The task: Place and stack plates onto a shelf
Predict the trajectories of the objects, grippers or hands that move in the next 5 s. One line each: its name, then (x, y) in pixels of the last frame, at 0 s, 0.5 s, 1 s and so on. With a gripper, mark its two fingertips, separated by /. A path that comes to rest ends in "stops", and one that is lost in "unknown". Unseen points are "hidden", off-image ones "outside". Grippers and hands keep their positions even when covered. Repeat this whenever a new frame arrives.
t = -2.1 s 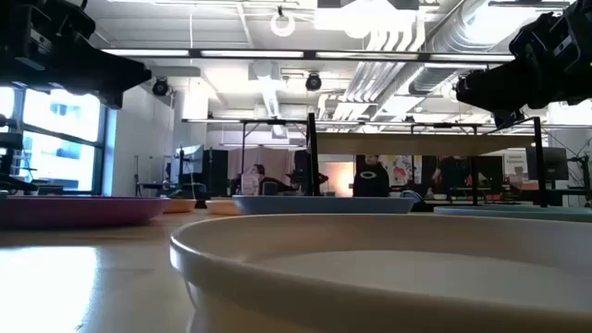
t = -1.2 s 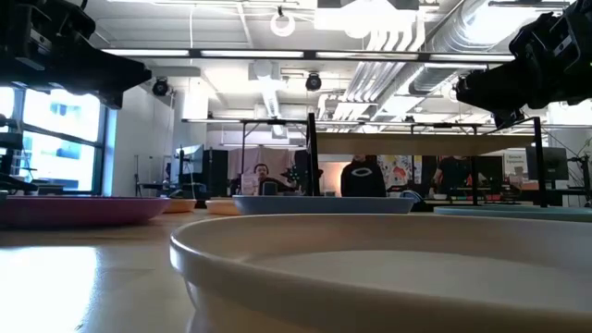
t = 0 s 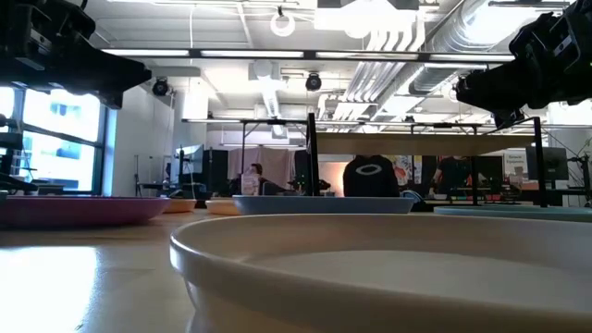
robot's left gripper: (151, 75)/(145, 69) (154, 76)/(149, 69) (154, 34)/(152, 24) (147, 34)/(146, 25) (134, 47)/(136, 38) outside outside outside outside (210, 31)/(213, 24) (213, 53)/(215, 46)
robot's right gripper: (466, 87)/(458, 98) (466, 87)/(458, 98) (465, 86)/(458, 98) (464, 75)/(457, 90) (474, 2)/(467, 19) outside (458, 3)/(455, 18) (460, 67)/(457, 80) (488, 97)/(480, 112) (516, 136)/(496, 146) (532, 201)/(514, 198)

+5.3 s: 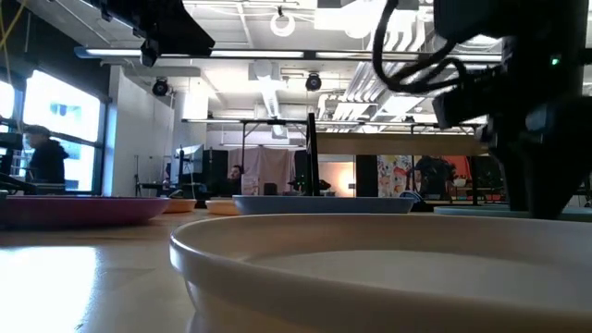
green plate: (529, 218) (526, 218) (522, 216) (522, 194) (514, 128) (487, 99) (457, 81) (447, 89) (435, 96) (445, 118) (458, 125)
robot's right gripper: (535, 231)/(518, 222) (533, 242)/(526, 235) (538, 232)/(538, 232) (543, 187)/(543, 187) (533, 109)/(533, 109) (461, 53)/(461, 53) (450, 64)/(450, 64) (442, 81)/(442, 81) (435, 84)/(435, 84) (449, 118)/(449, 118) (459, 125)/(459, 125)

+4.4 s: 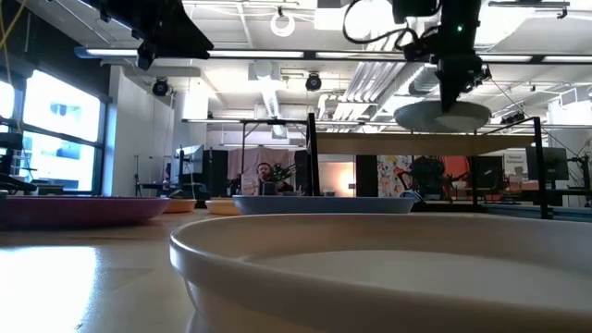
green plate: (442, 117) (455, 123) (459, 126) (460, 130) stops
robot's left gripper: (211, 56)/(214, 49) (211, 57)/(214, 50) (211, 57)/(214, 50) (211, 57)/(214, 50) (212, 52)/(215, 44) (179, 91)/(181, 81) (152, 156)/(155, 153) (147, 177)/(152, 176) (147, 193)/(151, 193) (142, 206)/(146, 207) (143, 208)/(144, 209)
robot's right gripper: (445, 113)/(445, 113) (458, 124)/(458, 124) (460, 127)/(460, 127) (459, 127)/(458, 127) (439, 85)/(441, 87) (440, 58)/(443, 64) (438, 39)/(441, 47) (430, 35)/(433, 44) stops

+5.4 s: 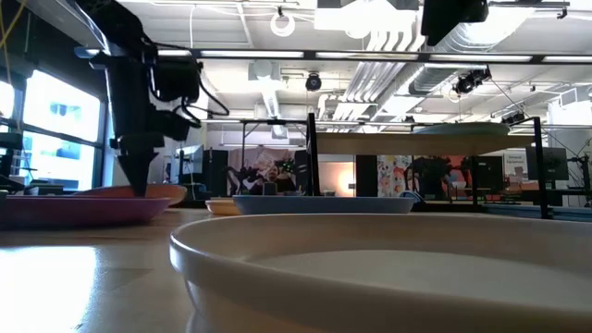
orange plate: (130, 196) (177, 147) (230, 80) (252, 77) (263, 92) (274, 70) (279, 62) (284, 59) (290, 59) (297, 63) (343, 63)
robot's left gripper: (142, 194)/(142, 194) (170, 136)/(170, 136) (211, 53)/(211, 53) (208, 83)/(208, 83) (209, 106)/(209, 106) (226, 81)/(226, 82) (233, 73)/(233, 73) (237, 70)/(235, 71) (240, 74)/(233, 77) (249, 73)/(242, 77) (267, 33)/(266, 40)
robot's right gripper: (426, 38)/(431, 46) (422, 40)/(429, 47) (415, 49)/(424, 55) (374, 33)/(384, 42) (351, 44)/(360, 53) (331, 53)/(341, 62) (332, 55)/(340, 62) (336, 59)/(336, 59) (341, 64)/(341, 64) (347, 65)/(347, 65) (374, 75)/(374, 75)

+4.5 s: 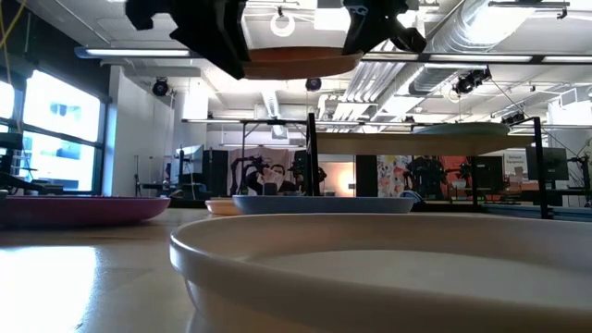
orange plate: (297, 63) (343, 63) (390, 62) (437, 62) (449, 82) (459, 98) (459, 105) (460, 112) (460, 120) (460, 125) (460, 125)
robot's left gripper: (249, 73)/(242, 77) (267, 33)/(266, 40) (270, 30)/(269, 36) (274, 28)/(275, 32) (275, 30)/(275, 35) stops
robot's right gripper: (347, 65)/(347, 65) (374, 75)/(374, 75) (425, 58)/(425, 58) (474, 57)/(474, 57) (493, 90)/(493, 90) (502, 93)/(502, 93) (509, 100)/(509, 100) (503, 103)/(503, 103) (500, 106)/(505, 107) (499, 108)/(507, 109) (495, 109)/(503, 110)

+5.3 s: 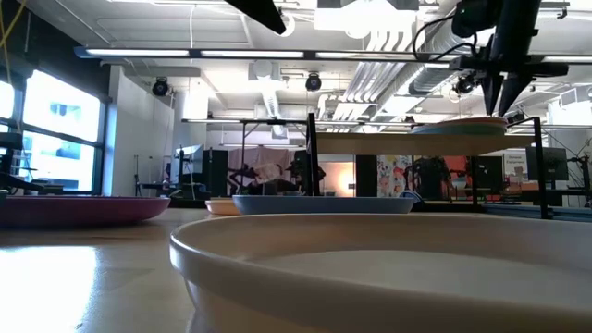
peach plate: (253, 207) (253, 207) (253, 207) (253, 207) (253, 207) (253, 207) (253, 207) (253, 207) (246, 207) (233, 194) (222, 135)
robot's left gripper: (282, 29)/(284, 32) (282, 29)/(284, 32) (281, 32)/(283, 35) (223, 100)/(225, 101) (234, 130)/(233, 133) (236, 151)/(232, 154) (232, 186)/(226, 190) (225, 208)/(220, 214) (229, 214)/(228, 215) (221, 195)/(221, 195) (205, 134)/(205, 134)
robot's right gripper: (491, 116)/(498, 117) (494, 124)/(502, 124) (499, 115)/(506, 115) (496, 88)/(504, 91) (498, 81)/(504, 84) stops

